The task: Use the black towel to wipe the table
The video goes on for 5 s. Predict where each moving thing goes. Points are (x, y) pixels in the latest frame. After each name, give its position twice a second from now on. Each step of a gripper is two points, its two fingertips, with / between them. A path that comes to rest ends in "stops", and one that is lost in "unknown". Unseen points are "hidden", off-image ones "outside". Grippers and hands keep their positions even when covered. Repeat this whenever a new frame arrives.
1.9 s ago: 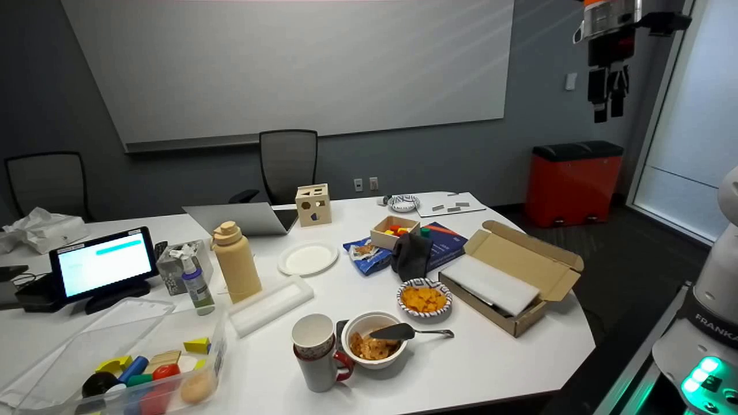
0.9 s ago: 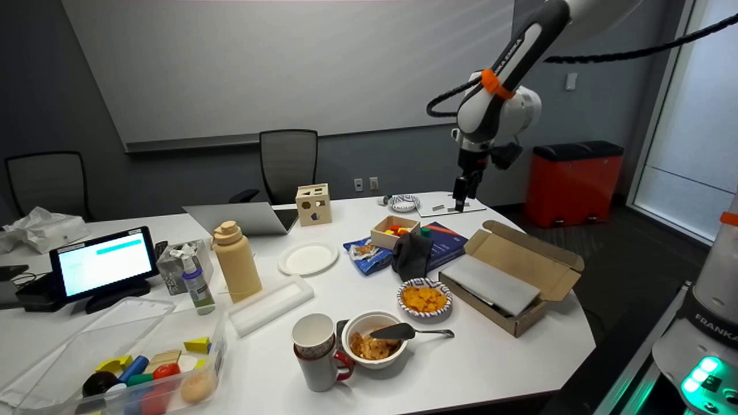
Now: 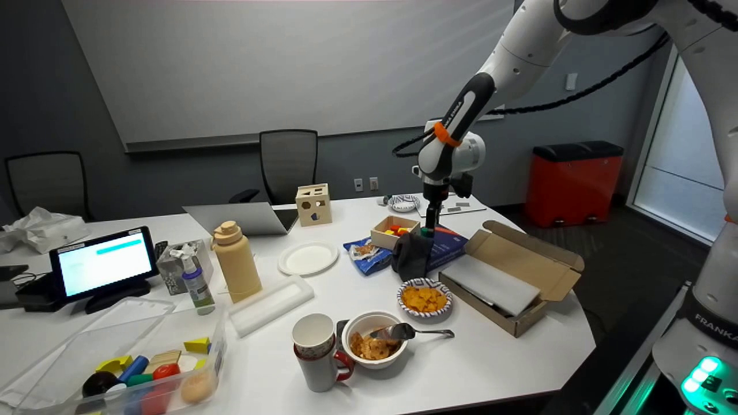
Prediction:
black towel: (412, 257) (412, 257) (412, 257) (410, 255) (400, 255) (376, 266) (369, 281) (368, 292) (355, 292) (348, 288) (363, 280)
gripper: (436, 224)/(432, 237) (425, 233)/(422, 246) (421, 243)/(420, 250) (419, 246)/(419, 247) (413, 243)/(413, 244) (380, 253)/(379, 253) (385, 273)/(384, 274) (386, 293)/(385, 294) (364, 301)/(363, 302) (361, 283)/(360, 284) (380, 279)/(379, 279)

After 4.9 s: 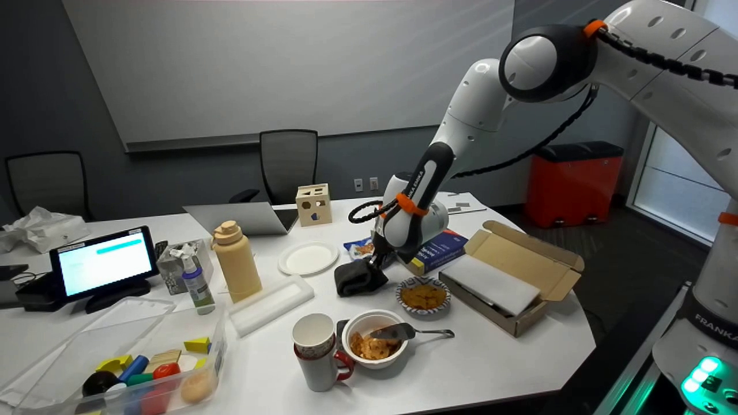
black towel: (360, 277) (359, 289) (349, 299) (351, 293) (358, 284) (356, 291) (353, 298) (349, 295) (355, 283) (366, 277) (365, 289)
gripper: (374, 275)/(373, 276) (381, 290)/(380, 291) (363, 307)/(362, 308) (364, 292)/(363, 293) (384, 275)/(383, 276) (387, 293)/(386, 293) (371, 313)/(370, 314) (361, 304)/(360, 305) (370, 276)/(370, 277) (391, 275)/(391, 276) (384, 294)/(383, 295)

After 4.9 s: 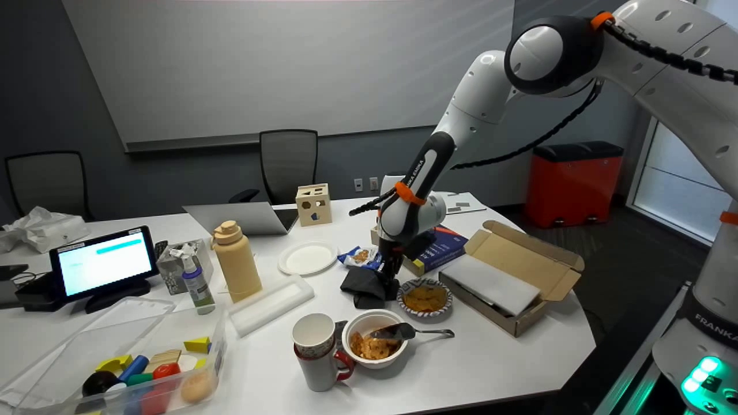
black towel: (368, 286) (358, 298) (347, 297) (360, 284) (373, 287) (374, 293) (373, 275) (400, 237) (427, 215) (425, 225) (424, 235)
patterned paper bowl of chips: (424, 299) (419, 302) (419, 302) (419, 302) (422, 304) (431, 313) stops
gripper: (389, 289)/(388, 289) (373, 307)/(372, 308) (364, 298)/(363, 299) (378, 280)/(377, 280) (395, 283)/(395, 284) (392, 293)/(392, 294) (376, 270)/(376, 271) (406, 221)/(406, 221) (452, 197)/(451, 198) (451, 219)/(450, 220) (436, 228)/(435, 228)

